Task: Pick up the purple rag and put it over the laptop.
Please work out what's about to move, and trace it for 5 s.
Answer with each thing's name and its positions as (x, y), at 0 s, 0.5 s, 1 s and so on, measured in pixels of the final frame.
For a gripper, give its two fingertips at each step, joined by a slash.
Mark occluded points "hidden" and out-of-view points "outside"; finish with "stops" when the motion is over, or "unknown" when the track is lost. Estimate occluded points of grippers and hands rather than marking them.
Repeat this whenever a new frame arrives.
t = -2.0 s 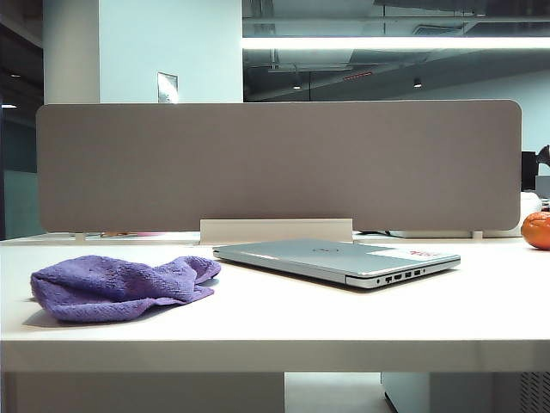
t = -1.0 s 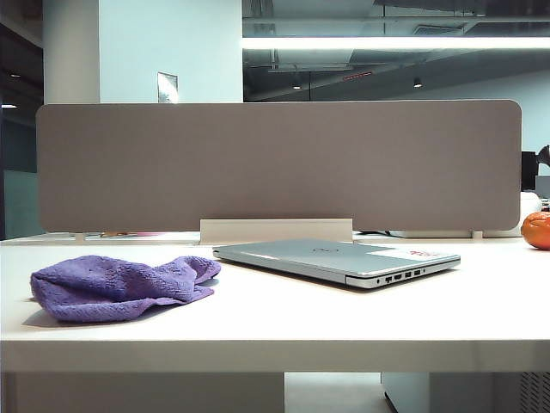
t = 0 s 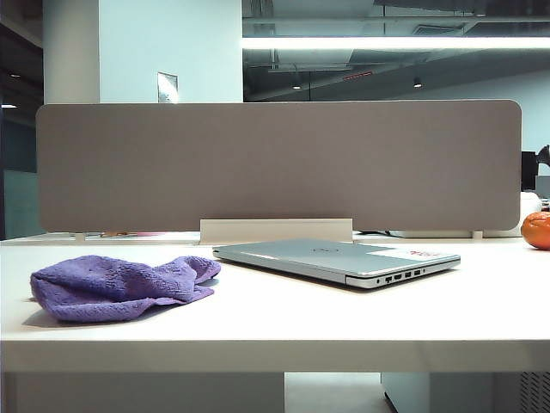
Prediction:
purple rag: (120, 288) (120, 288) (120, 288) (120, 288) (120, 288) (120, 288) (120, 288) (120, 288) (121, 289) (123, 289) (138, 268)
robot's left gripper: outside outside outside outside outside outside/(6, 163) (47, 204)/(59, 201) (64, 215)/(89, 207) (59, 268)/(106, 248) (76, 287)/(124, 268) (116, 262)/(119, 260)

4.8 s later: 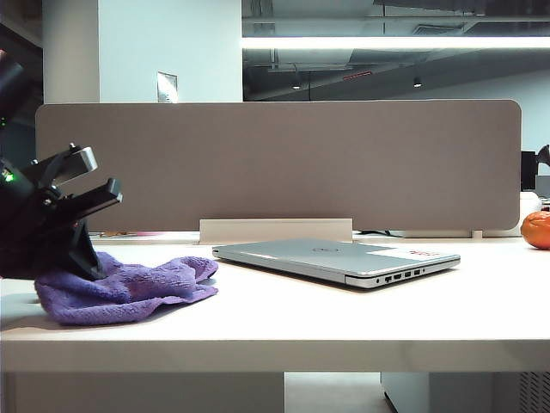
purple rag: (122, 290) (170, 223) (199, 160) (241, 149) (302, 171) (320, 203) (319, 225) (310, 234) (297, 237) stops
robot's left gripper: (95, 283)/(103, 281) (158, 188)/(160, 186) (193, 115)/(196, 113) (231, 114)/(233, 113) (292, 140)/(295, 138) (320, 177)/(322, 176) (305, 200)/(330, 186) (275, 224)/(322, 210) (251, 224)/(301, 221) (258, 214)/(307, 211) (220, 175)/(270, 175)

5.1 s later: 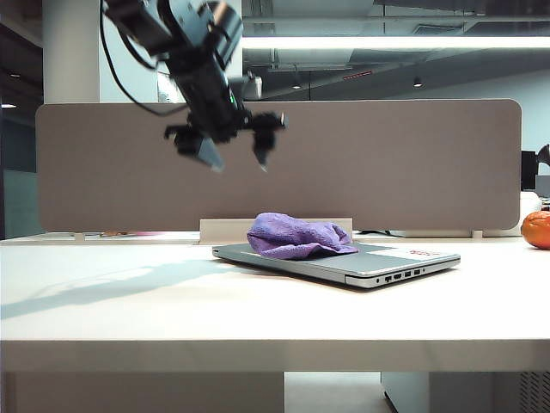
robot's left gripper: (221, 167)/(261, 167) (185, 134)/(187, 135) (138, 108)/(141, 108) (54, 70)/(57, 70) outside outside outside outside outside outside outside

